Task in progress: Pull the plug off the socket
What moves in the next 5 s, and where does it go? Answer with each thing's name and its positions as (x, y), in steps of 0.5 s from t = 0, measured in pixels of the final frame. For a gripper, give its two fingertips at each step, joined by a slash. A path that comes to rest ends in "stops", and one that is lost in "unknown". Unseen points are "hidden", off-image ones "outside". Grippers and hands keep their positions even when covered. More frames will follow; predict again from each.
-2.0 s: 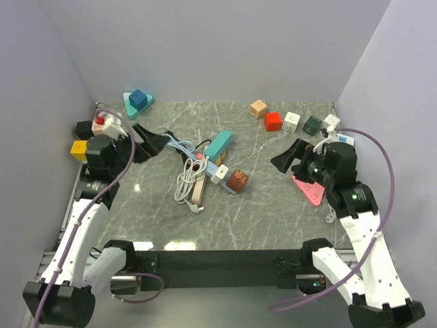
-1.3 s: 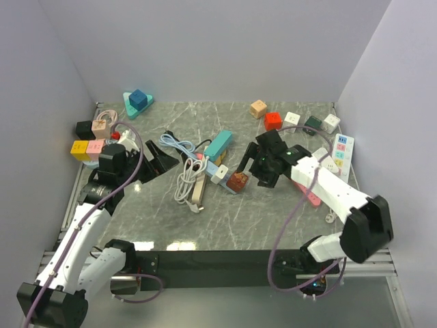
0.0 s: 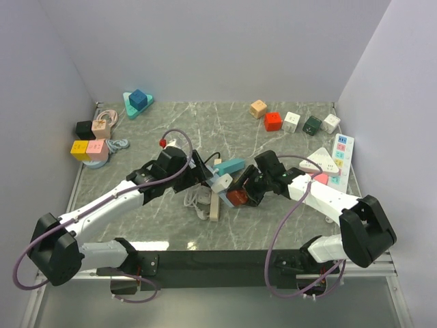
brown cube adapter: (237, 196) (234, 194) (240, 187) (248, 178) (251, 177) (243, 181) (267, 171) (268, 174) (250, 178) (238, 180) (231, 183)
white charger plug: (222, 183) (218, 181) (223, 174) (227, 168) (230, 170) (223, 175) (248, 165) (249, 169) (234, 167) (223, 165) (218, 167)
light blue power strip: (219, 187) (216, 187) (220, 183) (226, 176) (229, 177) (223, 179) (247, 169) (246, 173) (228, 172) (219, 171) (213, 175)
teal power strip: (228, 167) (225, 166) (225, 160) (224, 150) (225, 150) (218, 153) (215, 143) (212, 140) (209, 139) (208, 139) (206, 139)
orange charger plug: hidden hidden hidden (229, 158) (230, 158) (225, 163) (205, 147) (197, 145) hidden (192, 146) hidden
beige power strip with red sockets: (216, 190) (217, 189) (223, 187) (230, 181) (231, 181) (229, 181) (233, 179) (234, 178) (229, 180) stops
white flat plug adapter: (204, 195) (206, 195) (215, 193) (226, 189) (227, 189) (225, 189) (228, 186) (229, 185) (224, 186) (222, 187) hidden
robot's left gripper: (192, 183)/(211, 174) (194, 180)/(215, 172) (201, 172)/(211, 169) (208, 165)/(216, 162) (209, 167)/(217, 164) (201, 175)/(210, 172) (190, 165)/(197, 162) (168, 177)/(173, 175) (192, 171)/(208, 162) (197, 171)/(214, 162) (205, 161)/(210, 159)
robot's right gripper: (228, 190)/(238, 201) (223, 189)/(233, 200) (221, 186)/(231, 198) (239, 173)/(250, 182) (242, 175)/(254, 182) (233, 182)/(246, 187) (260, 164)/(272, 172) (262, 167)/(274, 175) (242, 177)/(251, 188) (232, 172)/(240, 185) (223, 176)/(230, 190)

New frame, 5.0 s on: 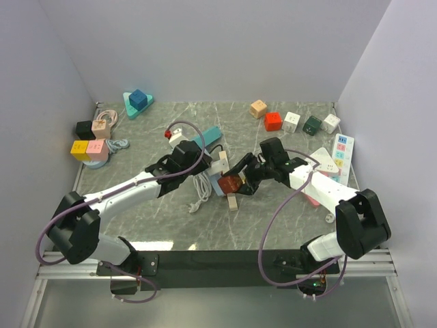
brown cube adapter: (230, 183) (231, 174) (243, 169) (284, 146) (290, 138) hidden (292, 134) (292, 134) (292, 134) (292, 134) hidden
white charger plug: (217, 167) (216, 163) (198, 189) (205, 189) (207, 191) (211, 191) (213, 193) (215, 193) hidden (242, 166) (287, 145)
light blue power strip: (213, 175) (212, 170) (191, 195) (198, 195) (201, 197) (205, 197) (208, 200) (209, 201) (210, 202) (199, 209) (197, 201)
teal power strip: (206, 139) (200, 140) (195, 142) (200, 142) (200, 142) stops
robot's left gripper: (205, 162)/(210, 159) (198, 159)/(204, 155) (183, 180)/(190, 178) (192, 179)/(199, 178) (195, 182)/(201, 181) (199, 182)/(205, 181) (204, 184)/(210, 183) (206, 185)/(212, 184) (206, 186)/(212, 185) (196, 194)/(202, 193) (194, 185)/(200, 184)
robot's right gripper: (223, 176)/(230, 190) (224, 170)/(236, 180) (236, 164)/(246, 173) (277, 142)/(287, 153) (285, 125)/(297, 141) (253, 155)/(268, 166) (218, 189)/(233, 185) (205, 200)/(220, 192) (206, 201)/(215, 197) (235, 174)/(245, 171) (280, 145)/(292, 151)

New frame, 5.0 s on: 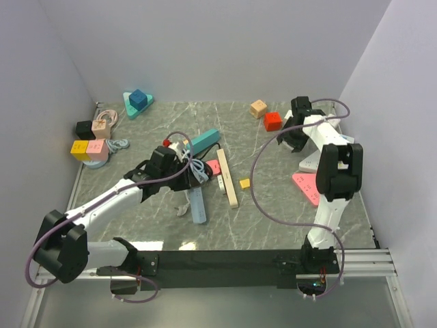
white charger plug: (287, 145) (282, 145) (279, 143) hidden hidden hidden hidden hidden (279, 143) stops
light blue power strip: (197, 201) (177, 187) (174, 166) (179, 160) (182, 159) (182, 174) (188, 200) (200, 210) (201, 210) (205, 207) (212, 207)
teal power strip: (203, 141) (203, 143) (201, 143) (202, 142) (202, 141) hidden (192, 138) (193, 138) (192, 137) (188, 129) (192, 169)
orange charger plug: (187, 143) (185, 144) hidden hidden hidden hidden (181, 146) (182, 147) (182, 146) (180, 139) (187, 181)
robot's left gripper: (194, 185)/(199, 184) (163, 167)/(168, 163) (182, 147)/(185, 143) (191, 143)/(192, 139) (193, 146)/(194, 141) (189, 152)/(191, 148) (184, 193)/(193, 187) (157, 178)/(176, 166) (150, 187)/(168, 173) (149, 189)/(167, 175) (153, 185)/(171, 173)
robot's right gripper: (280, 145)/(292, 151) (282, 138)/(299, 149) (259, 143)/(277, 151) (221, 155)/(236, 157) (204, 154)/(219, 154) (203, 151)/(215, 151) (208, 153)/(225, 154) (186, 134)/(204, 136) (187, 149)/(195, 151) (185, 142)/(191, 144) (195, 185)/(199, 187)

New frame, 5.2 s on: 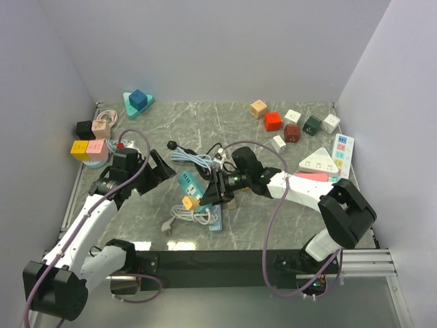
light blue power strip: (215, 207) (215, 207) (215, 207) (215, 207) (216, 206) (218, 204) (218, 204) (218, 204) (209, 204) (204, 204) (204, 204)
teal power strip: (195, 191) (198, 184) (198, 176) (198, 172) (201, 170) (206, 177) (223, 180) (267, 156) (288, 151) (319, 164) (338, 173)
orange charger plug: (191, 202) (191, 196) (189, 189) (189, 184) (184, 176) (179, 155) (205, 141) (240, 166) stops
white flat plug adapter: hidden hidden hidden hidden hidden (224, 184) (224, 184) (224, 183) (218, 185) stops
robot's left gripper: (157, 184)/(175, 172) (180, 191)/(195, 180) (186, 186)/(193, 181) (192, 189)/(195, 186) (178, 179)/(183, 175) (175, 166)/(179, 162) (215, 137)/(219, 134) (238, 173)/(243, 172) (232, 176)/(250, 172) (221, 152)/(241, 148) (181, 172)/(199, 163)
robot's right gripper: (200, 202)/(204, 204) (205, 191)/(212, 192) (196, 189)/(203, 191) (196, 186)/(203, 189) (202, 182)/(209, 184) (206, 185)/(211, 186) (227, 211)/(228, 210) (271, 174)/(275, 175) (273, 170)/(279, 174) (309, 168)/(314, 175) (320, 170)/(331, 184)

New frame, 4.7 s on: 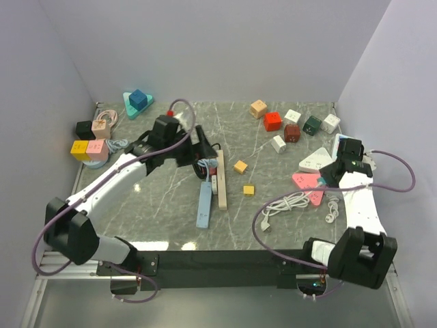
light blue power strip: (204, 204) (204, 204) (204, 204) (204, 204) (198, 202) (241, 170) (300, 140) (320, 192) (309, 204) stops
teal power strip: (337, 172) (340, 176) (347, 186) (348, 197) (348, 200) (348, 200) (348, 200) (348, 200) (348, 203) stops
robot's left gripper: (198, 161)/(217, 155) (174, 167)/(193, 158) (153, 167)/(171, 154) (144, 175)/(163, 161) (142, 182)/(161, 168) (142, 179)/(161, 165) (152, 174)/(171, 161) (159, 180)/(177, 168) (160, 183)/(178, 171) (162, 183)/(179, 171) (164, 187)/(180, 176)
robot's right gripper: (323, 176)/(328, 184) (314, 153)/(329, 170) (212, 173)/(232, 173) (191, 204)/(215, 201) (192, 209)/(201, 209) (195, 150)/(207, 151) (293, 143)/(305, 150) (316, 193)/(325, 202) (301, 167)/(318, 183) (224, 164)/(246, 165) (210, 172)/(227, 170)

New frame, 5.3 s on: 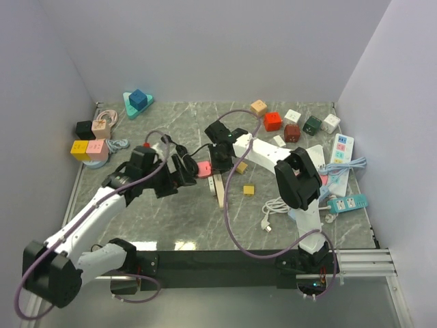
beige power strip with red sockets: (218, 180) (211, 187) (208, 192) (208, 195) (207, 196) (200, 196) (194, 191) (209, 190) (221, 182) (230, 177) (226, 183)
pink flat plug adapter: (204, 169) (199, 173) (196, 177) (195, 178) (193, 180) (187, 179) (179, 174) (192, 175) (205, 168) (210, 165) (208, 170)
white flat plug adapter: (212, 186) (204, 192) (199, 197) (198, 201) (197, 203) (189, 201) (179, 192) (171, 172) (180, 170) (193, 180) (198, 188)
robot's left gripper: (177, 191)/(195, 181) (192, 194)/(212, 189) (198, 195)/(200, 195) (193, 204)/(203, 202) (199, 204)/(202, 203) (192, 203)/(196, 203) (179, 197)/(182, 196) (168, 164)/(170, 163) (179, 185)/(182, 183) (196, 183)/(200, 181) (191, 189)/(206, 177)
robot's right gripper: (214, 174)/(219, 173) (206, 180)/(212, 181) (205, 183)/(211, 184) (204, 188)/(210, 189) (203, 189)/(211, 191) (198, 194)/(203, 195) (187, 189)/(192, 190) (207, 188)/(214, 189) (219, 170)/(225, 172) (226, 176)/(233, 178) (221, 181)/(227, 182)

